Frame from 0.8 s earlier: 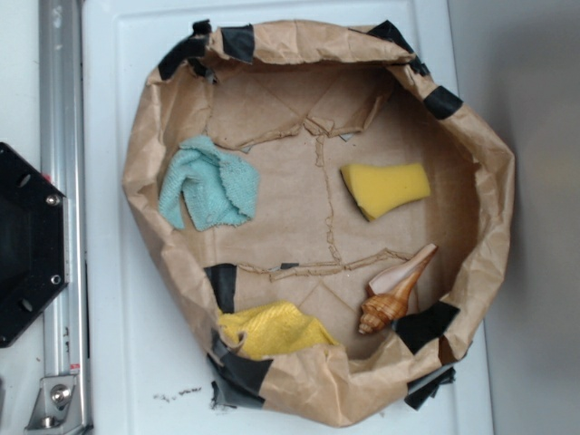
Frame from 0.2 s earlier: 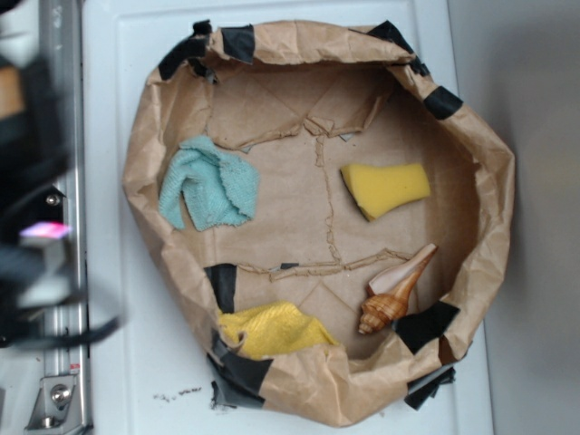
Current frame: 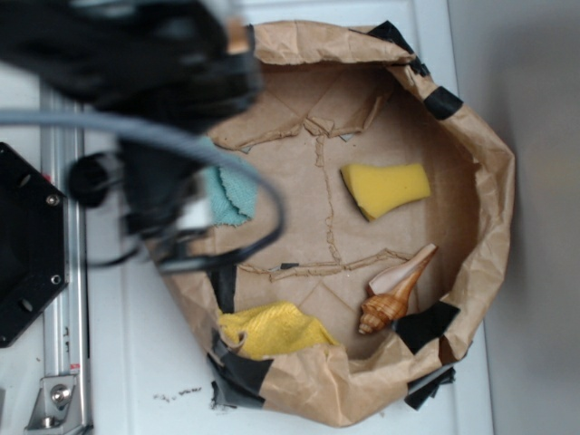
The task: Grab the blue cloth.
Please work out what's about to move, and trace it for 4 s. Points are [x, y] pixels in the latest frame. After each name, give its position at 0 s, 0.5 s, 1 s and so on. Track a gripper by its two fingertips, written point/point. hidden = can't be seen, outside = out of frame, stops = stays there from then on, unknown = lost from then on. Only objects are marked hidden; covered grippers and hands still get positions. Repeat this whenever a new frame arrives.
blue cloth: [209, 184] [209, 184] [209, 184] [209, 184] [209, 184] [209, 184] [208, 182] [207, 179] [203, 168]
black robot gripper: [143, 136]/[214, 136] [216, 166]/[282, 183] [208, 185]/[274, 203] [204, 180]/[268, 196] [199, 176]/[262, 189] [198, 172]/[255, 183] [211, 171]/[245, 180] [220, 167]/[237, 174] [217, 149]/[233, 155]

